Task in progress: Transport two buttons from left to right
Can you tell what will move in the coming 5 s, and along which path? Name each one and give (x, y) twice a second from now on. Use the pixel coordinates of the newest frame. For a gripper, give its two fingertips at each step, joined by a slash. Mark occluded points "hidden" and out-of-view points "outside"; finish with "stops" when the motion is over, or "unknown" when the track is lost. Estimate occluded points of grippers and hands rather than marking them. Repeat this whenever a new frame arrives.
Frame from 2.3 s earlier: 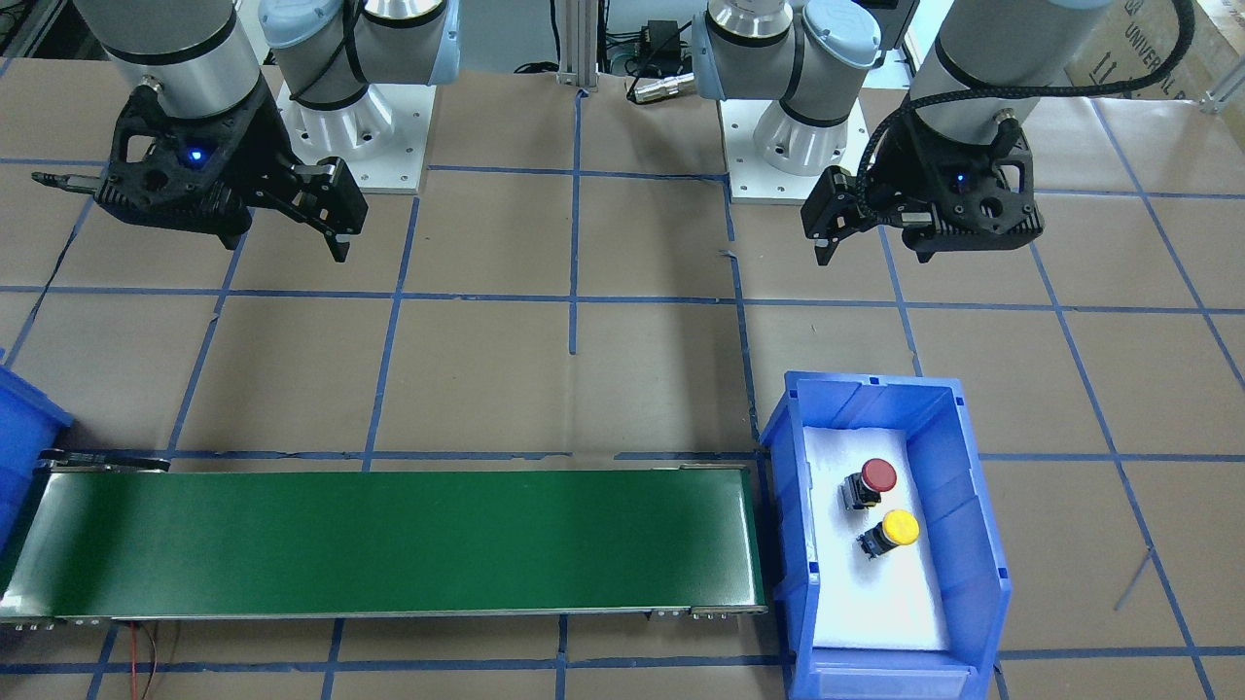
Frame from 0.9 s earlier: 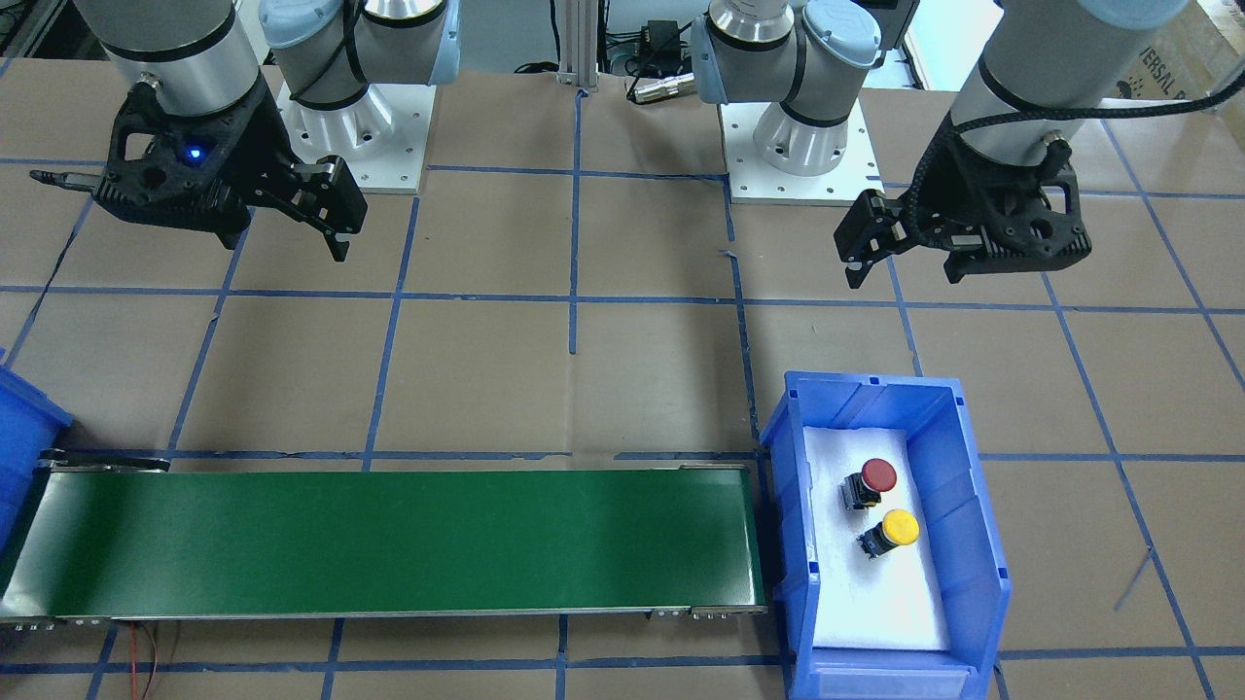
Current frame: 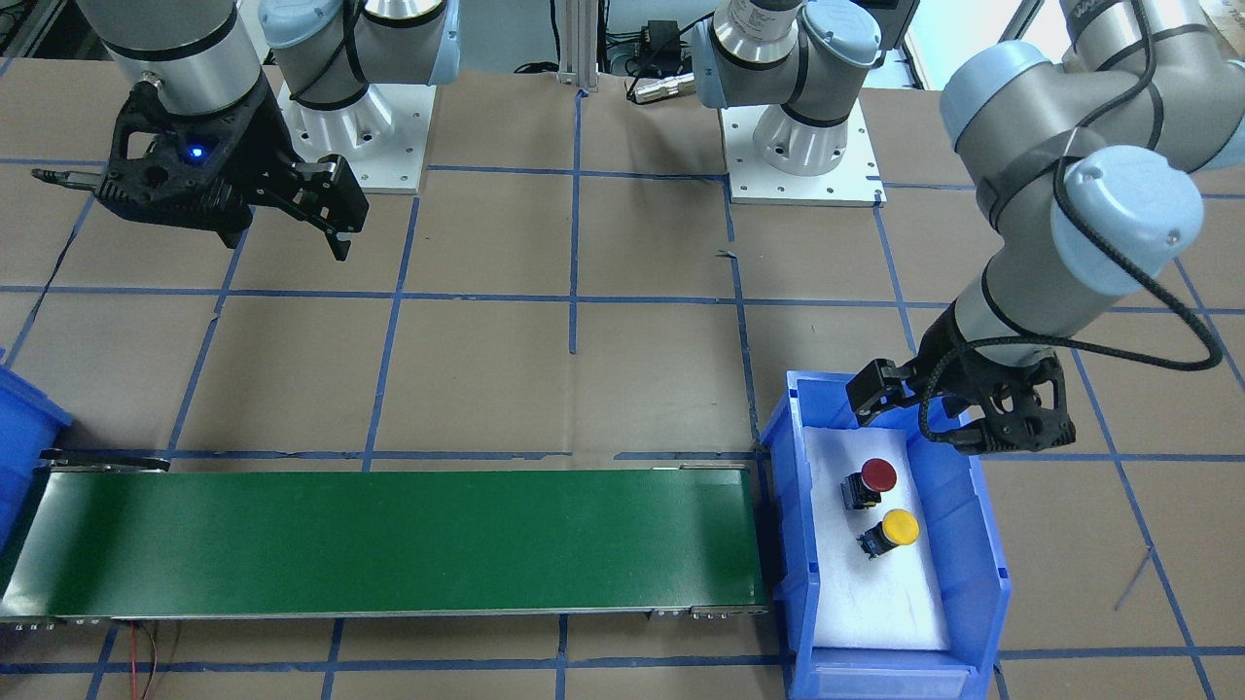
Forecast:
red push button: (870, 482) (870, 482) (870, 482) (870, 482) (878, 485) (860, 487) (806, 489) (753, 492) (741, 515) (735, 538) (717, 536)
robot's left gripper: (941, 411)/(861, 417) (921, 456)/(847, 465) (911, 468)/(840, 477) (900, 471)/(840, 480) (885, 476)/(856, 480) (903, 465)/(873, 470) (857, 434)/(823, 438) (764, 470)/(730, 474) (743, 513)/(710, 518) (749, 523)/(717, 529) (738, 521)/(697, 527)

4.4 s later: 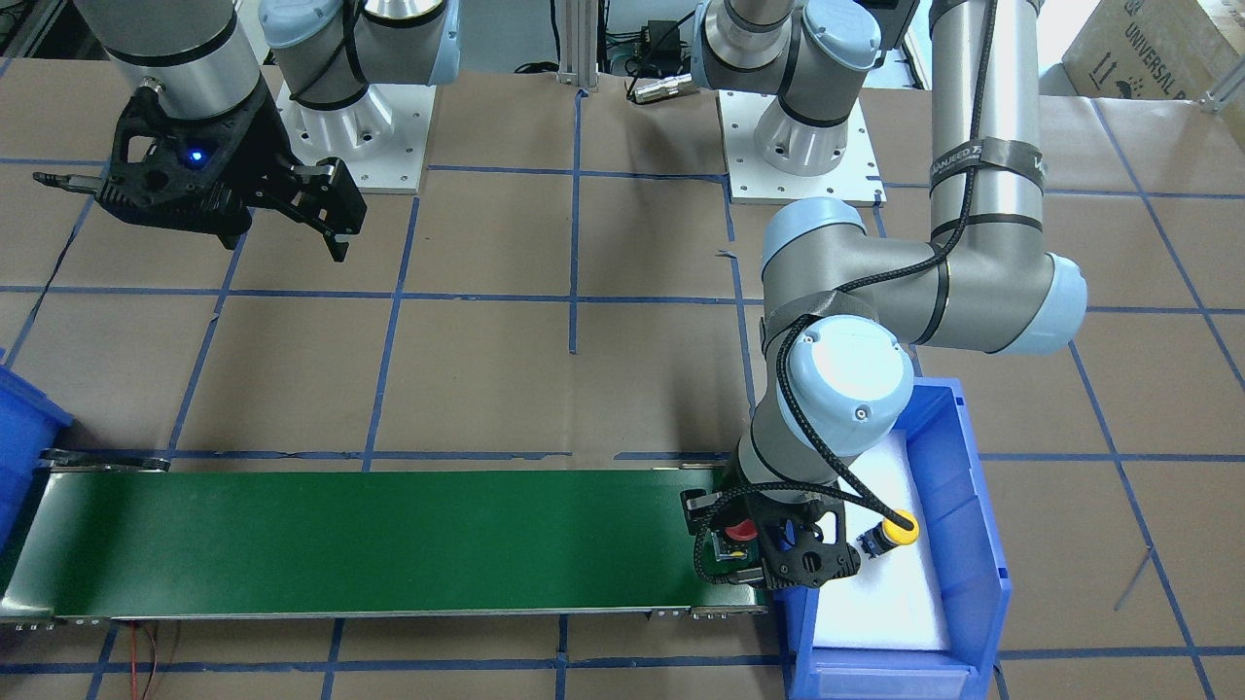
red push button: (737, 539) (719, 536) (703, 535) (690, 535) (678, 535) (666, 535) (654, 535) (642, 535) (630, 535) (619, 535) (607, 535)
yellow push button: (889, 533) (889, 533) (889, 533) (889, 533) (889, 533) (889, 533) (889, 533) (893, 538) (897, 542) (881, 515) (866, 488)
robot's left gripper: (749, 523)/(717, 528) (736, 523)/(702, 528) (761, 496)/(678, 506) (814, 465)/(728, 477) (904, 485)/(825, 499) (926, 509)/(856, 529) (918, 509)/(851, 529) (912, 516)/(858, 531) (904, 528)/(877, 535) (924, 506)/(895, 513) (874, 475)/(840, 478)

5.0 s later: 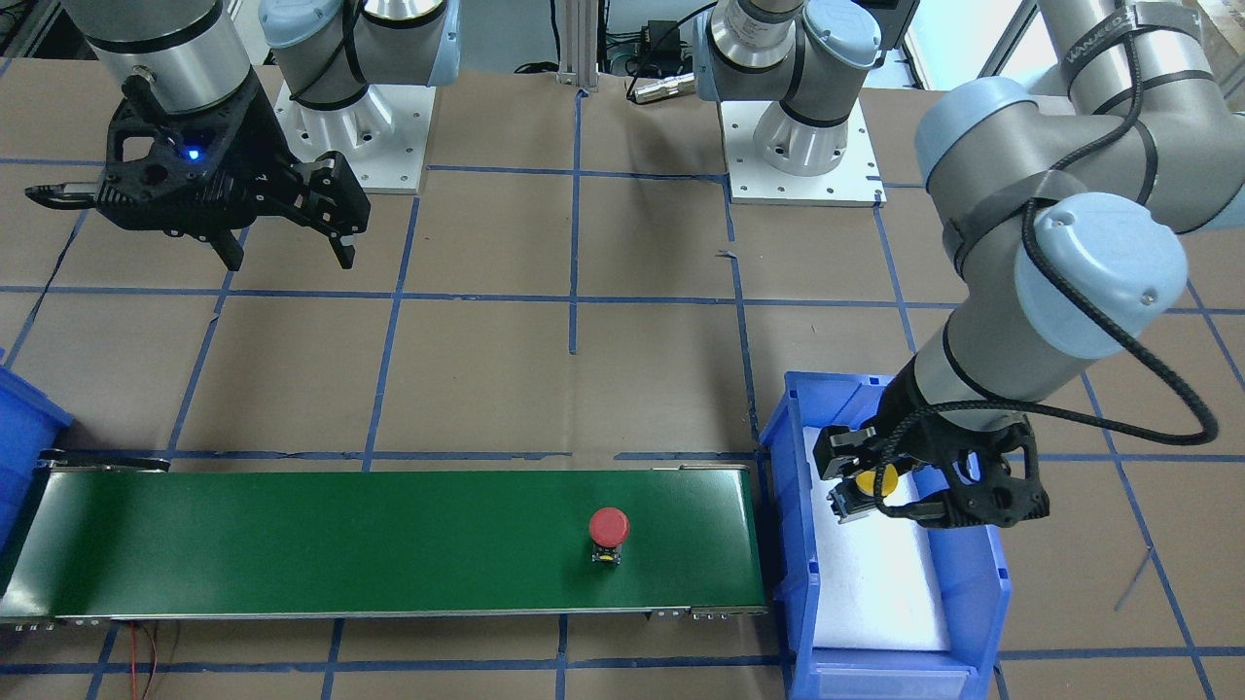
red push button: (607, 535) (596, 536) (585, 536) (573, 537) (562, 537) (550, 537) (538, 537) (527, 537) (514, 537) (502, 537) (488, 537)
yellow push button: (866, 488) (808, 506) (750, 524) (727, 529) (718, 530) (709, 531) (698, 531) (686, 531) (674, 531) (662, 531) (650, 531)
robot's left gripper: (874, 475)/(840, 478) (779, 498)/(744, 499) (751, 517)/(718, 518) (742, 519)/(710, 520) (752, 515)/(694, 516) (794, 459)/(707, 458) (865, 320)/(776, 319) (885, 260)/(797, 260) (899, 255)/(812, 258) (905, 264)/(819, 266) (912, 267)/(824, 270)
robot's right gripper: (347, 264)/(245, 265) (349, 265)/(247, 266) (352, 266)/(250, 270) (353, 267)/(251, 272) (368, 267)/(270, 276) (364, 270)/(265, 278) (335, 290)/(231, 296) (317, 295)/(212, 300) stops

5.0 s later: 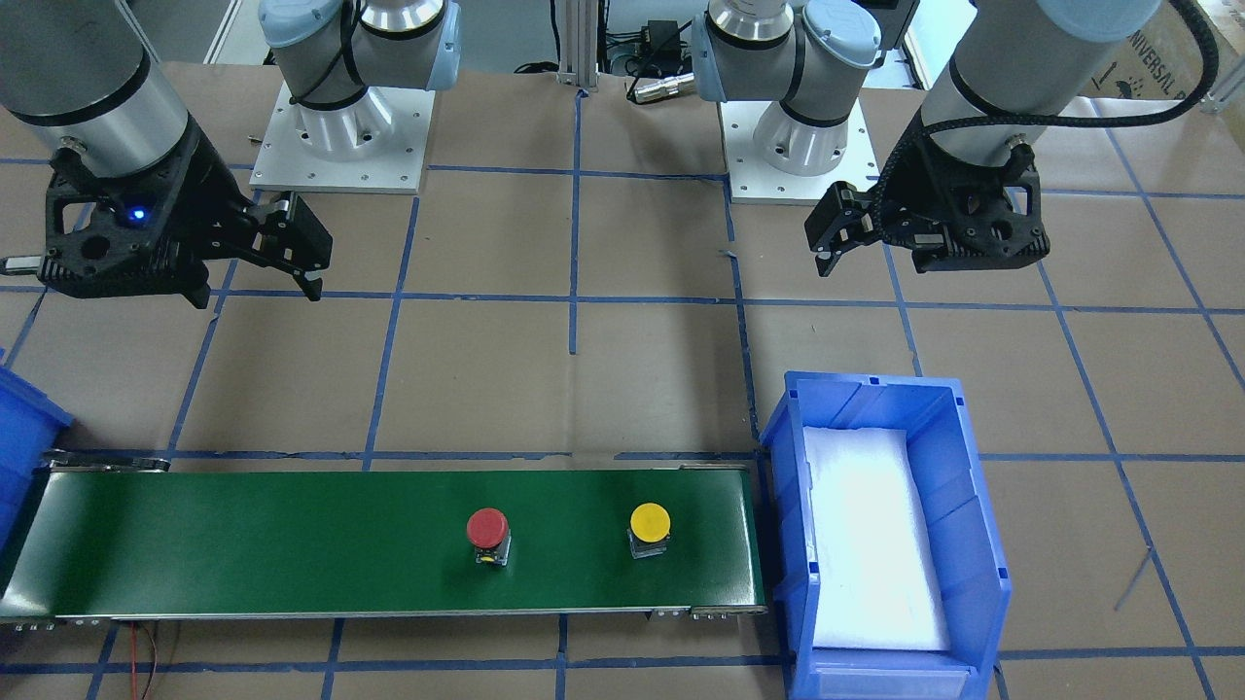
red push button: (488, 537) (475, 537) (462, 537) (450, 537) (438, 537) (425, 537) (412, 537) (399, 537) (387, 539) (374, 539) (362, 539)
yellow push button: (650, 531) (637, 531) (624, 531) (611, 531) (599, 531) (587, 531) (575, 531) (562, 531) (549, 531) (538, 532) (526, 533)
robot's right gripper: (315, 295)/(212, 301) (317, 295)/(215, 300) (315, 296)/(213, 300) (316, 296)/(213, 302) (317, 296)/(214, 303) (318, 295)/(215, 302) (319, 294)/(216, 301) (316, 293)/(213, 301) (312, 294)/(209, 301) (310, 296)/(206, 306) (251, 322)/(141, 349)

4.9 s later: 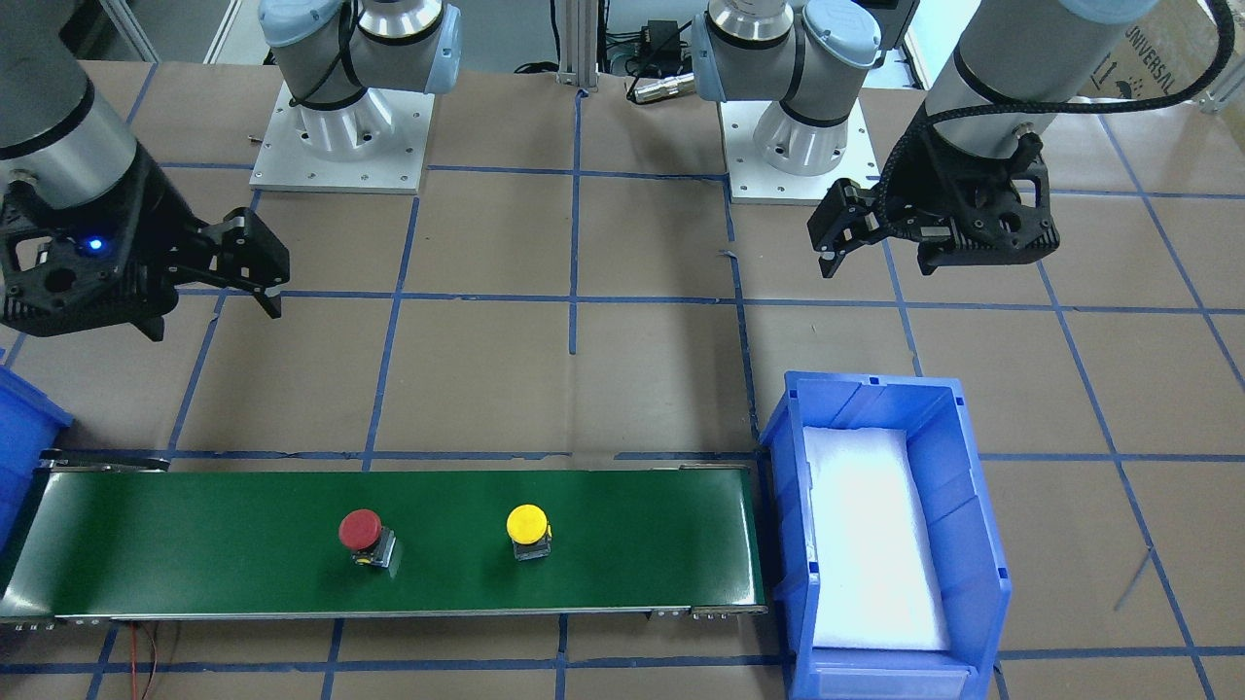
red push button: (366, 539) (353, 539) (340, 539) (327, 539) (315, 539) (302, 539) (288, 539) (273, 539) (259, 539) (245, 539) (231, 540)
yellow push button: (529, 533) (517, 533) (505, 533) (492, 533) (479, 533) (465, 533) (451, 533) (436, 533) (422, 534) (408, 535) (394, 535)
robot's right gripper: (278, 311)/(170, 330) (184, 373)/(72, 423) (120, 448)/(25, 524) (130, 464)/(63, 547) (145, 472)/(94, 558) (164, 483)/(126, 570) (196, 481)/(162, 565) (195, 482)/(159, 565) (188, 481)/(153, 565) stops

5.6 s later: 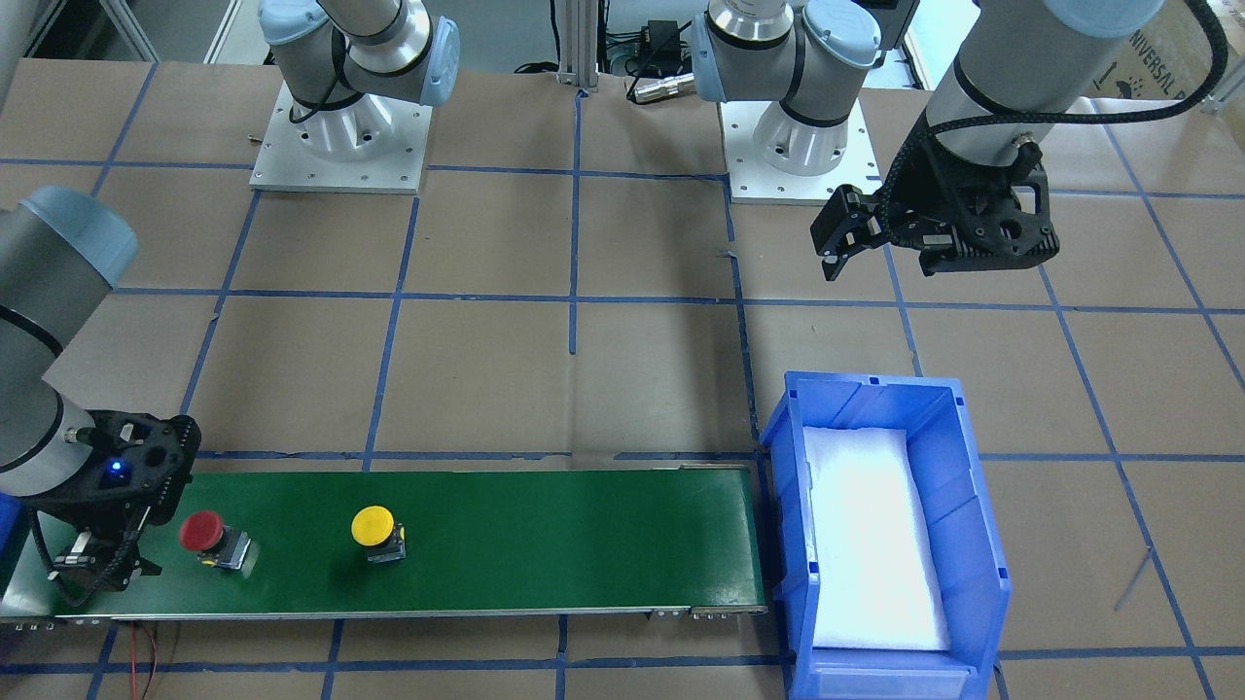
red push button: (216, 541) (201, 541) (185, 542) (147, 541) (101, 540) (74, 539) hidden hidden hidden hidden hidden
yellow push button: (377, 535) (363, 535) (349, 535) (334, 535) (320, 535) (305, 535) (290, 535) (275, 535) (261, 535) (246, 535) (235, 537)
robot's right gripper: (182, 483)/(150, 568) (178, 502)/(146, 588) (183, 505)/(152, 590) (186, 507)/(158, 587) (169, 530)/(155, 569) (7, 513)/outside outside outside outside outside outside

